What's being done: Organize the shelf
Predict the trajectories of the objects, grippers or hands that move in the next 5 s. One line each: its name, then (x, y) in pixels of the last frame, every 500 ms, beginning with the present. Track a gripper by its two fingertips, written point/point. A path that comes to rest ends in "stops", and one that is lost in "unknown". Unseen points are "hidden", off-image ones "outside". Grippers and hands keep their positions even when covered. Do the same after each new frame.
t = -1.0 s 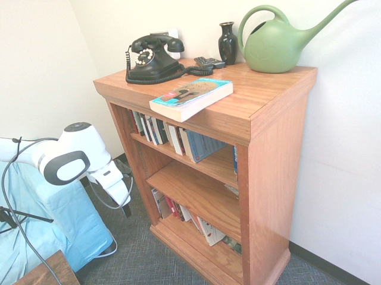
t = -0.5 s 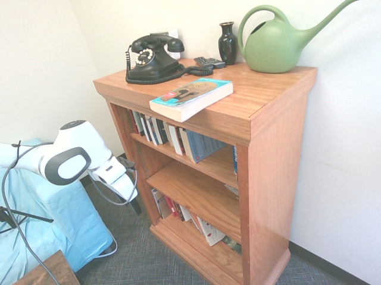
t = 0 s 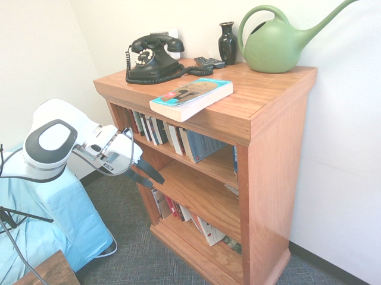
turquoise paperback book: (192, 99) (192, 99) (192, 99) (192, 99) (196, 98) (198, 97) (199, 97) (197, 93) (181, 99) (154, 142) (149, 175)
gripper: (161, 176)/(151, 181) (159, 123)/(158, 142) (156, 106)/(160, 128) (166, 98)/(169, 122) (186, 92)/(187, 116) (188, 91)/(188, 115) (189, 97)/(189, 109) (188, 99)/(189, 103) (169, 103)/(169, 107) (135, 156)/(135, 157) (135, 189)/(134, 188)

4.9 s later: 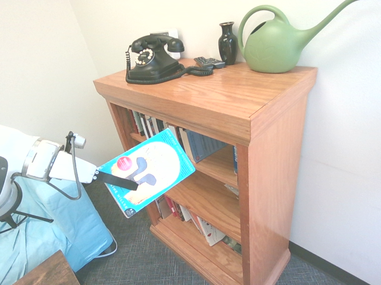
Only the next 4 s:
turquoise paperback book: (146, 173) (158, 186) (170, 178) (182, 168) (190, 161) (197, 155) (203, 149) stops
gripper: (134, 185)/(133, 185) (148, 198)/(147, 197) (159, 192)/(158, 191) (173, 177)/(171, 176) (184, 168)/(182, 167) (191, 162)/(188, 160) (195, 153)/(192, 152) (196, 152)/(193, 151) (200, 155)/(192, 151)

